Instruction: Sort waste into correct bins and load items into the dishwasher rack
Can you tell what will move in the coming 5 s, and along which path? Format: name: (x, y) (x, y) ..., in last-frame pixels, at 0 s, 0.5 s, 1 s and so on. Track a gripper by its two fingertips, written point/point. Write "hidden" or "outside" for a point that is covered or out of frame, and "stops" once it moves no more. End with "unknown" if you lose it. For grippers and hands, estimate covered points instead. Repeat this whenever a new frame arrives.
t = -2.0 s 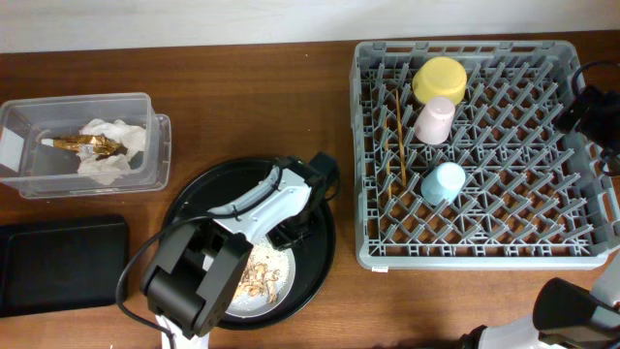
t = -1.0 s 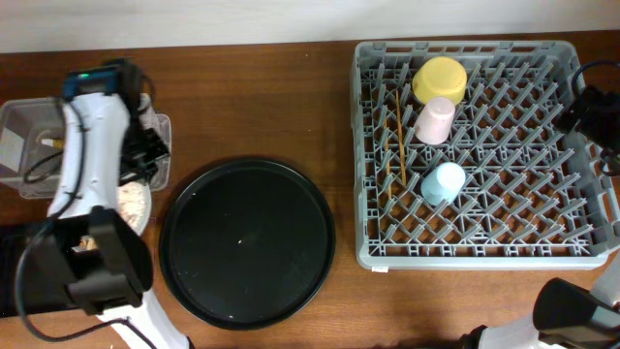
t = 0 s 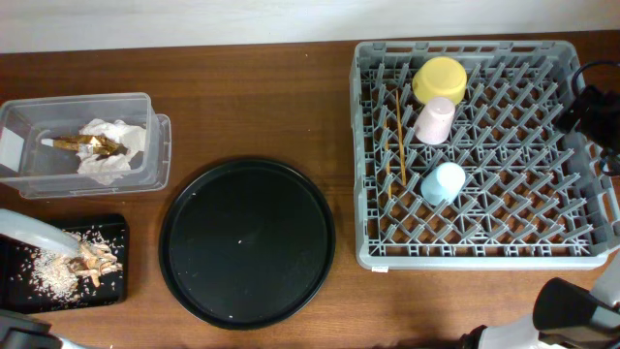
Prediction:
pale grey plate: (34, 232) (123, 235) (261, 237) (266, 236) (266, 236) (266, 236) (273, 171) (379, 71) (389, 66) stops
robot's left gripper: outside (114, 197)/(114, 197) (291, 229)/(305, 228) (114, 240)/(159, 198) (75, 273)/(112, 219) stops
robot's right gripper: (555, 126)/(609, 160) (555, 126)/(609, 160) (554, 126)/(608, 160) (554, 126)/(609, 160) (344, 155)/(390, 142) (291, 214)/(312, 204) (302, 196)/(302, 196) (457, 57)/(457, 57) (420, 76)/(420, 76) (435, 63)/(447, 65) (419, 56)/(419, 56)

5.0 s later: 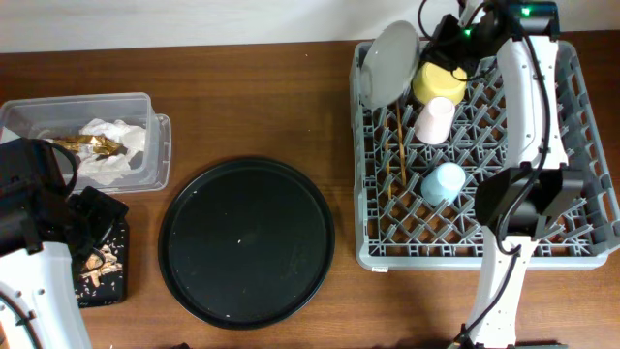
pale grey plate: (390, 65) (401, 67) (400, 67) (376, 72) (380, 77) stops
robot's left gripper: (75, 273)/(112, 219) (75, 273)/(112, 219) (75, 273)/(112, 219) (75, 273)/(112, 219) (75, 273)/(112, 219) (75, 273)/(111, 219) (74, 273)/(111, 218) (74, 272)/(111, 218) (74, 272)/(111, 218) (74, 272)/(111, 218) (90, 277)/(128, 227)
robot's right gripper: (419, 56)/(419, 56) (424, 53)/(424, 53) (437, 66)/(437, 66) (389, 58)/(389, 58) (441, 73)/(460, 76) (417, 208)/(473, 196) (431, 210)/(490, 200) (430, 221)/(478, 217) (427, 212)/(474, 209) stops

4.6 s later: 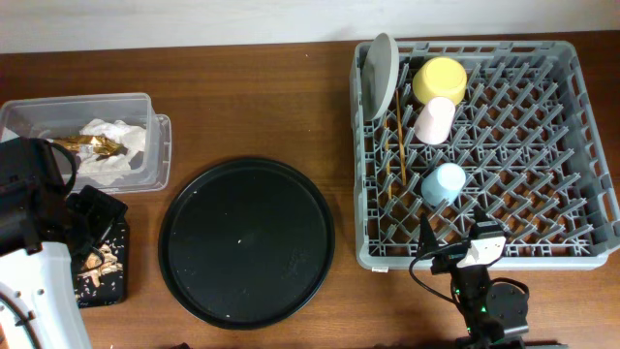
robot's left gripper: (74, 272)/(111, 218) (113, 254)/(152, 212) (157, 228)/(201, 215) (155, 224)/(208, 222) stops

